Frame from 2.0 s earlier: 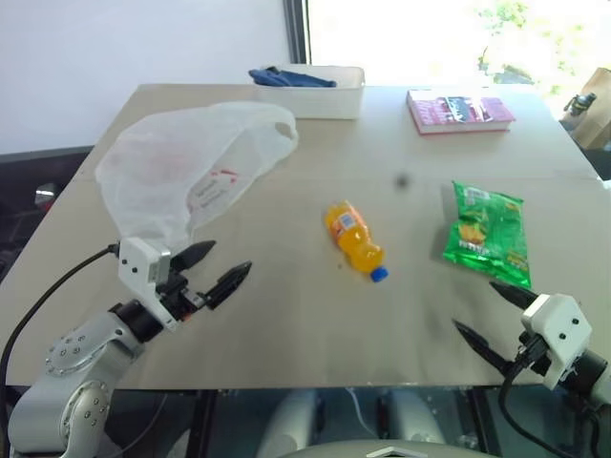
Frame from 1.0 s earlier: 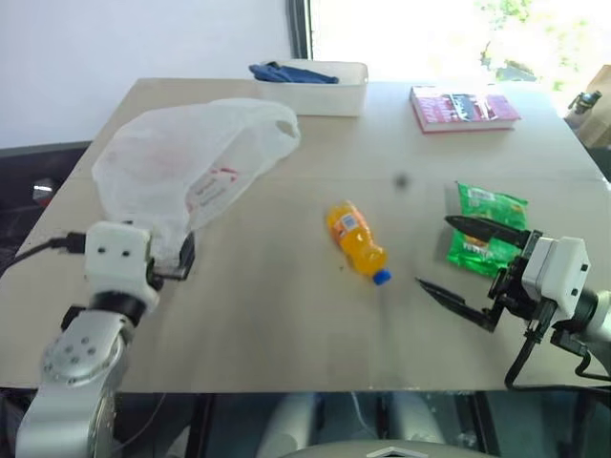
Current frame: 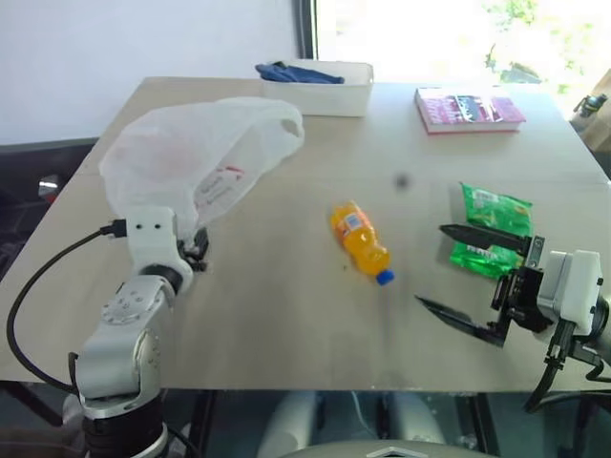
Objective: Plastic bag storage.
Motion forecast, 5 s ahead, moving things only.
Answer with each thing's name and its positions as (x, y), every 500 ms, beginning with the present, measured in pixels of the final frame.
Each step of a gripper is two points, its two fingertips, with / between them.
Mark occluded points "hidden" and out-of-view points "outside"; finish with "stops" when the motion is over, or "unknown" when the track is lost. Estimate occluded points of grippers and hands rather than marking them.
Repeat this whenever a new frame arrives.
white plastic bag: (194, 166) (195, 165) (216, 166) (225, 198) (229, 201) (230, 218) (231, 224) stops
orange soda bottle: (362, 241) (362, 241) (359, 241) (354, 240) (355, 237) (313, 235) (263, 231) (215, 232) stops
green chip bag: (495, 236) (495, 236) (493, 235) (489, 234) (490, 233) (480, 227) (483, 228) (482, 227) (483, 226) (478, 223) (473, 222)
left gripper: (178, 227)/(204, 227) (190, 223)/(197, 223) (256, 199)/(260, 201) (240, 249)/(243, 251) (248, 246)/(252, 249) (270, 275)/(274, 279) (275, 288)/(279, 292) (276, 285)/(279, 288) (273, 272)/(277, 275) (277, 270)/(281, 273) (279, 271)/(283, 275)
right gripper: (414, 296)/(438, 227) (442, 307)/(467, 239) (438, 306)/(463, 245) (359, 263)/(381, 227) (349, 260)/(368, 232) (326, 261)/(332, 220) (290, 242)/(291, 194) (340, 240)/(343, 192) (421, 249)/(444, 215) (456, 249)/(484, 237) (491, 257)/(496, 252)

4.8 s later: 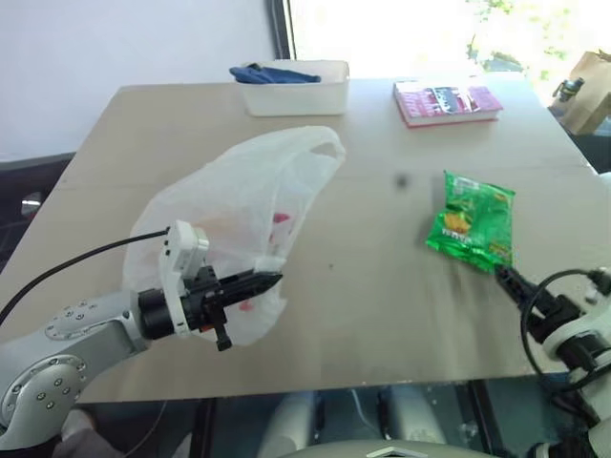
white plastic bag: (230, 228) (229, 228) (228, 228) (229, 228) (230, 228) (231, 225) (231, 221) (230, 222) (219, 229) (213, 227) (215, 223)
green chip bag: (474, 222) (472, 221) (467, 219) (454, 212) (441, 204) (366, 245) (342, 259) (297, 235) (229, 240) (200, 242) (219, 238)
left gripper: (280, 272)/(284, 276) (279, 270)/(283, 274) (280, 268)/(284, 272) (281, 269)/(284, 272) (281, 269)/(285, 273) (273, 260)/(277, 263) (271, 292)/(275, 296) (274, 306)/(278, 310) (277, 313)/(281, 317) (274, 300)/(278, 303) (269, 279)/(273, 283)
right gripper: (495, 271)/(500, 265) (485, 236)/(491, 231) (476, 218)/(482, 213) (461, 220)/(465, 215) (446, 222)/(449, 217) (391, 265)/(393, 260) (373, 264)/(376, 258) (318, 244)/(320, 238) (252, 255)/(252, 248) (260, 242)/(264, 211) (307, 196)/(322, 153)

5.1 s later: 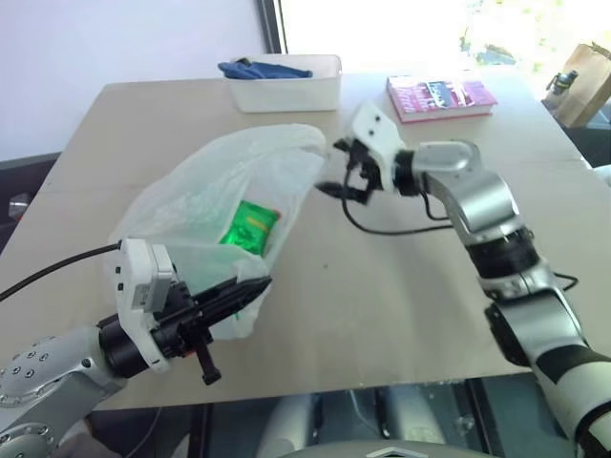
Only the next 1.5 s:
white plastic bag: (216, 223) (223, 205) (348, 55) (359, 113)
orange soda bottle: hidden hidden (377, 124) (380, 137)
green chip bag: (224, 239) (220, 227) (342, 38) (369, 99)
left gripper: (268, 276)/(272, 280) (263, 246)/(266, 250) outside (280, 133)/(284, 136)
right gripper: (314, 186)/(332, 145) (309, 128)/(312, 124) outside (432, 165)/(434, 160)

